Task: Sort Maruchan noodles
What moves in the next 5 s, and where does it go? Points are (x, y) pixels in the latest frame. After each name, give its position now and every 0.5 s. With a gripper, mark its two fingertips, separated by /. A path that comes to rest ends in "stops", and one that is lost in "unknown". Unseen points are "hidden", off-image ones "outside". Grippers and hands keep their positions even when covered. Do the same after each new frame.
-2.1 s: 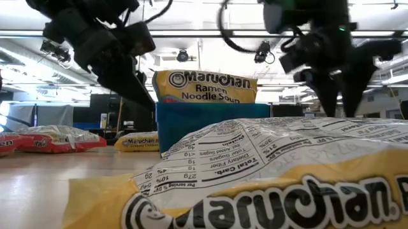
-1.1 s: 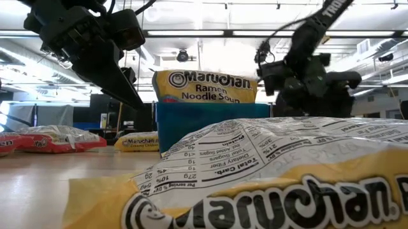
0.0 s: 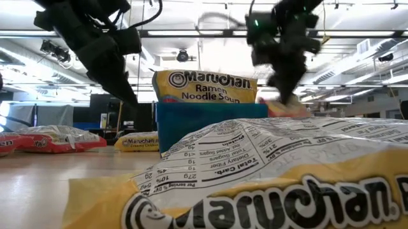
robot's left gripper: (137, 106)/(136, 104) (141, 110)/(143, 110) (145, 108)/(147, 107) (148, 106)/(150, 105) (156, 107)/(160, 108) (166, 123)/(171, 124) (172, 121)/(177, 122) (176, 120)/(181, 120) (175, 121)/(180, 121) (170, 121)/(174, 121) (158, 105)/(162, 103)
robot's right gripper: (282, 102)/(281, 103) (222, 72)/(222, 72) (210, 105)/(210, 105) (206, 100)/(206, 100) (200, 94)/(200, 94) (203, 95)/(203, 95) (211, 105)/(211, 105) (212, 110)/(212, 110) (218, 115)/(219, 115) (214, 116)/(217, 115) (206, 97)/(209, 95)

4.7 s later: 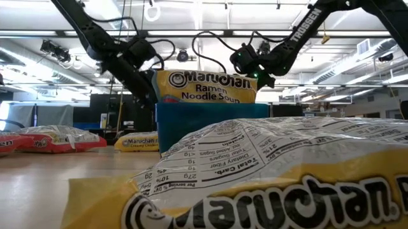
red ramen packet: (60, 139) (60, 139) (60, 139) (61, 139) (69, 135) (98, 104) (125, 53) (149, 8) (172, 17) (187, 21) (204, 39)
robot's left gripper: (167, 115)/(172, 115) (142, 112)/(145, 110) (77, 117)/(69, 115) (52, 119)/(40, 126) (59, 135)/(48, 142) (83, 121)/(83, 121) (117, 33)/(117, 33) outside outside outside (144, 12)/(139, 6)
robot's right gripper: (211, 113)/(214, 111) (202, 80)/(205, 79) (202, 55)/(204, 55) (203, 55)/(205, 54) (205, 58)/(206, 57) (207, 50)/(207, 47) (206, 39)/(208, 38) (183, 26)/(186, 27) (197, 9)/(188, 9) (194, 6)/(188, 4) (201, 44)/(201, 44)

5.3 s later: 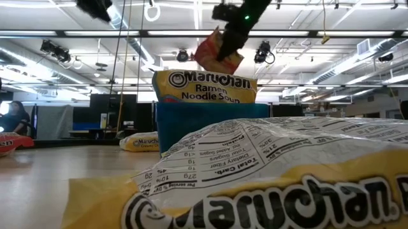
red ramen packet: (4, 144) (4, 144) (4, 144) (4, 144) (4, 144) (4, 144) (4, 144) (7, 144) (12, 144) (13, 144) (39, 144)
robot's left gripper: (110, 23)/(102, 16) (120, 53)/(114, 48) (120, 53)/(114, 48) (119, 53)/(114, 48) (108, 56)/(100, 49) (75, 56)/(64, 44) outside outside outside outside (47, 108)/(44, 107)
robot's right gripper: (218, 59)/(219, 58) (219, 110)/(219, 109) (219, 131)/(219, 130) (212, 131)/(213, 128) (215, 122)/(216, 116) (212, 85)/(216, 81) (185, 39)/(190, 41) outside outside stops

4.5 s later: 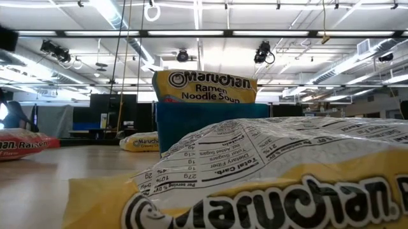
red ramen packet: (13, 144) (39, 144) (54, 144) (55, 146) (63, 107) (83, 6) (119, 32) (146, 13) (151, 8) (148, 11) (153, 15)
robot's left gripper: outside (47, 108)/(44, 107) (12, 105)/(13, 90) outside outside (67, 8)/(66, 7) (98, 10)/(97, 10) outside outside outside (68, 2)/outside
robot's right gripper: outside outside outside outside outside outside outside outside outside/(147, 1) outside outside/(123, 2)

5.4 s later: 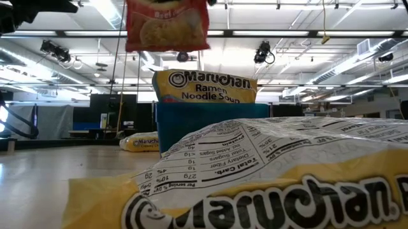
red ramen packet: (167, 18) (192, 47) hidden hidden hidden hidden hidden hidden hidden hidden hidden
robot's left gripper: (78, 10)/outside (84, 70)/(82, 63) (131, 36)/(123, 25) (134, 62)/(128, 54) (136, 63)/(130, 57) (141, 69)/(138, 63) (141, 69)/(137, 63) (140, 71)/(137, 65) (138, 81)/(132, 71) (109, 71)/(87, 58) (44, 25)/outside
robot's right gripper: (161, 3)/(163, 6) (194, 48)/(195, 50) (202, 67)/(203, 68) (210, 97)/(210, 98) (217, 92)/(218, 91) (207, 102)/(208, 102) (207, 122)/(208, 121) (209, 118)/(211, 114) (204, 92)/(209, 86) (250, 53)/(247, 58) outside

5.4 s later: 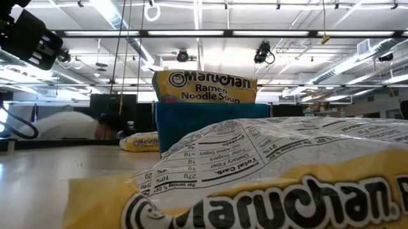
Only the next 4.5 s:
red ramen packet: hidden hidden hidden (273, 35) (290, 126) (288, 127) (288, 127) (284, 131) (280, 133) (274, 135)
yellow ramen packet: (274, 184) (274, 184) (272, 184) (259, 183) (256, 183) (256, 183) (256, 183) (247, 178) (249, 172) (250, 163)
robot's left gripper: (38, 24)/outside (36, 25)/outside outside outside outside (114, 19)/outside (136, 83)/(84, 83) (98, 68)/outside (51, 7)/outside (55, 10)/outside
robot's right gripper: outside outside outside outside outside outside (316, 53)/(261, 50) (307, 141)/(274, 110) (281, 121)/(271, 110) (280, 133)/(264, 115)

